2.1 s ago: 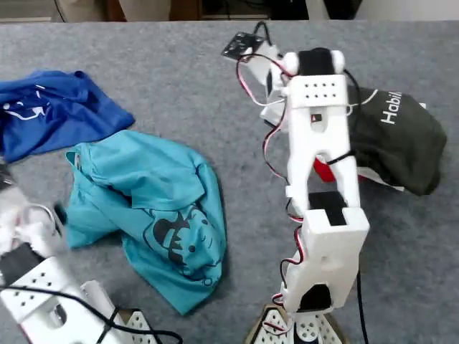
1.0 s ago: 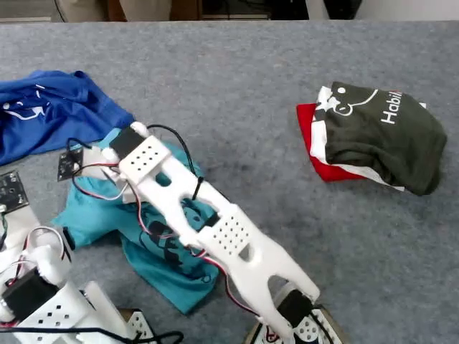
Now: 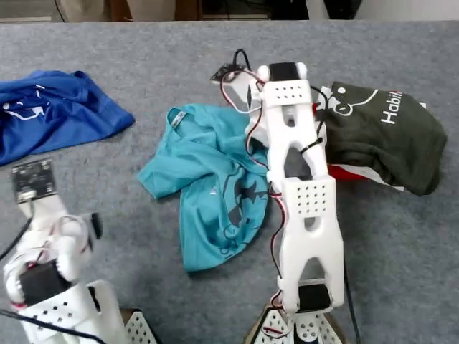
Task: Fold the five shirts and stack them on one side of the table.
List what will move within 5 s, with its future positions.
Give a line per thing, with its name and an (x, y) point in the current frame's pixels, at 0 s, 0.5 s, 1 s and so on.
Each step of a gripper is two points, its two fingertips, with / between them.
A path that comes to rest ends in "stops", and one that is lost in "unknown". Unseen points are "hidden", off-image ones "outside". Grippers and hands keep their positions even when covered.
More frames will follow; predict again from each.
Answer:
teal T-shirt: (215, 173) (210, 176) (205, 179) (194, 183) (155, 197) (130, 205) (135, 205) (155, 211) (171, 216) (173, 214) (169, 221)
left gripper: (80, 226)/(96, 216) (108, 228)/(121, 220) (136, 229)/(146, 225) (145, 229)/(152, 226) (78, 220)/(84, 215) (32, 212)/(36, 206) (24, 209)/(27, 204) (25, 211)/(29, 206) (32, 207)/(40, 200) (53, 187)/(76, 176) (44, 207)/(65, 200)
right gripper: (263, 138)/(269, 133) (273, 126)/(284, 119) (284, 113)/(300, 105) (276, 110)/(294, 101) (193, 146)/(203, 136) (166, 165)/(171, 156) (216, 165)/(224, 157) (259, 176)/(271, 165) (275, 179)/(291, 166) (195, 158)/(207, 144) (165, 163)/(174, 154)

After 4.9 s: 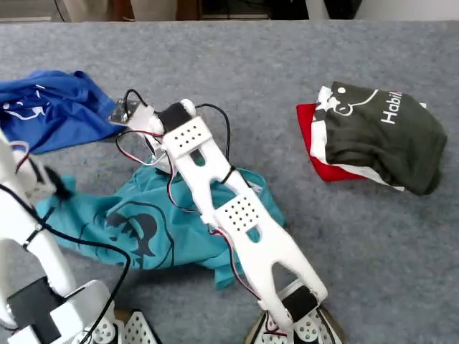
teal T-shirt: (169, 220) (170, 223) (171, 226) (184, 222) (194, 219) (194, 219) (189, 219) (189, 218) stops
left gripper: (47, 202)/(70, 195) (29, 227)/(44, 221) (11, 252)/(17, 247) (42, 231)/(52, 224) (96, 197)/(114, 192) (159, 180)/(181, 182) (165, 181)/(180, 185) (139, 172)/(151, 173) (113, 162)/(121, 162) (114, 163)/(121, 163) (120, 167)/(127, 166)
right gripper: (158, 163)/(166, 153) (195, 164)/(203, 156) (232, 165)/(239, 159) (273, 178)/(280, 173) (298, 189)/(305, 183) stops

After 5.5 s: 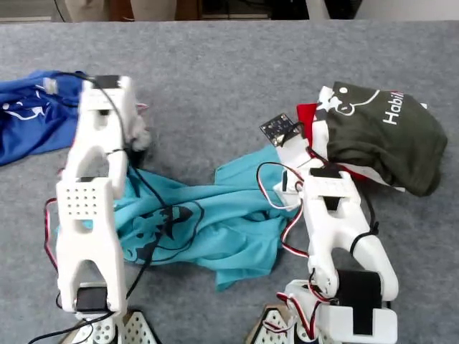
teal T-shirt: (184, 216) (150, 207) (127, 200) (140, 202) (140, 202) (140, 202) (140, 202) (140, 202) (148, 194) (169, 174) (177, 168)
left gripper: (127, 170)/(134, 170) (56, 164)/(62, 163) (6, 165)/(11, 163) (33, 187)/(40, 185) (33, 188)/(40, 185) (33, 188)/(40, 185) (33, 188)/(40, 185) (33, 188)/(40, 185) (33, 189)/(44, 188) (35, 191)/(65, 185) (37, 176)/(76, 167)
right gripper: (298, 190)/(305, 185) (283, 176)/(302, 165) (261, 162)/(287, 147) (215, 146)/(235, 134) (211, 150)/(229, 139) (211, 145)/(229, 135) (211, 147)/(227, 138) (212, 149)/(224, 142) (215, 126)/(223, 122) (250, 81)/(259, 78) (270, 72)/(279, 70)

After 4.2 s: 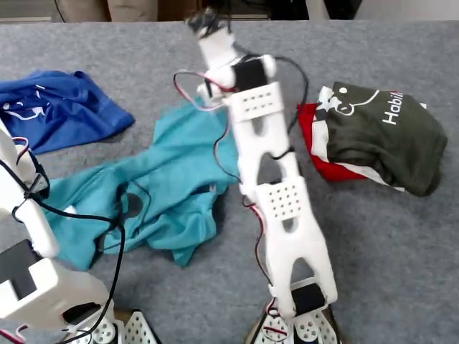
teal T-shirt: (156, 186) (177, 166) (176, 170) (176, 172) (176, 173) (176, 173) (170, 172) stops
left gripper: (34, 191)/(47, 191) (36, 191)/(76, 181) (37, 166)/(77, 158) (106, 176)/(144, 176) (108, 172)/(139, 173) (117, 183)/(136, 183) (103, 177)/(120, 176) (97, 168)/(114, 166) (98, 180)/(116, 178) (100, 181)/(116, 180) (101, 175)/(117, 173)
right gripper: (216, 106)/(224, 102) (273, 64)/(282, 62) (268, 77)/(277, 75) (266, 92)/(275, 90) (266, 97)/(275, 95) stops

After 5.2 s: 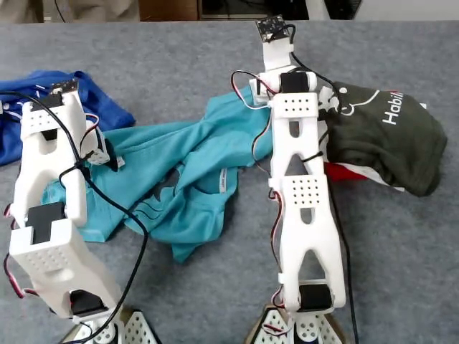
teal T-shirt: (167, 171) (166, 170) (166, 170) (166, 169) (164, 168) (161, 164) (162, 146) (185, 134) (212, 204) (188, 172) (165, 145)
left gripper: (102, 173)/(118, 171) (91, 165)/(99, 163) (92, 162)/(103, 160) (93, 159)/(108, 157) (87, 155)/(95, 153) (69, 140)/(76, 138) (31, 118)/(38, 116) (0, 142)/(3, 140) (0, 212)/(4, 210) (3, 166)/(11, 165) (3, 89)/(10, 85)
right gripper: (266, 97)/(275, 95) (266, 97)/(275, 95) (266, 97)/(275, 95) (266, 97)/(275, 95) (266, 97)/(275, 95) (265, 92)/(273, 89) (262, 71)/(271, 68) outside (402, 90)/(423, 87) (303, 13)/(320, 10) (234, 2)/(245, 0)

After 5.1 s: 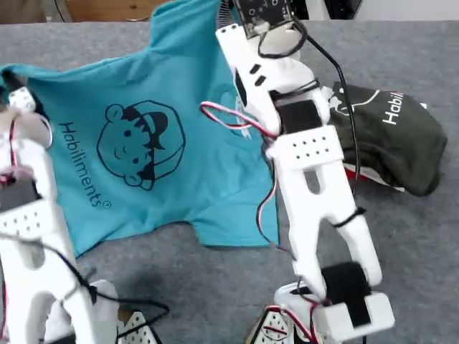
teal T-shirt: (161, 142) (169, 145) (173, 166) (175, 184) (173, 185) stops
left gripper: (2, 76)/(9, 72) (34, 97)/(43, 94) (56, 142)/(65, 140) (75, 186)/(84, 184) (80, 222)/(91, 220) (58, 229)/(72, 224) (48, 214)/(65, 208) (54, 208)/(71, 202) (52, 214)/(70, 207) stops
right gripper: (222, 2)/(232, 0) (225, 14)/(235, 11) (240, 94)/(248, 89) (253, 167)/(261, 161) (260, 212)/(269, 206) (261, 222)/(275, 211) (247, 211)/(264, 195) (232, 210)/(245, 192) (231, 233)/(238, 214) (232, 239)/(237, 222) (234, 234)/(240, 219)

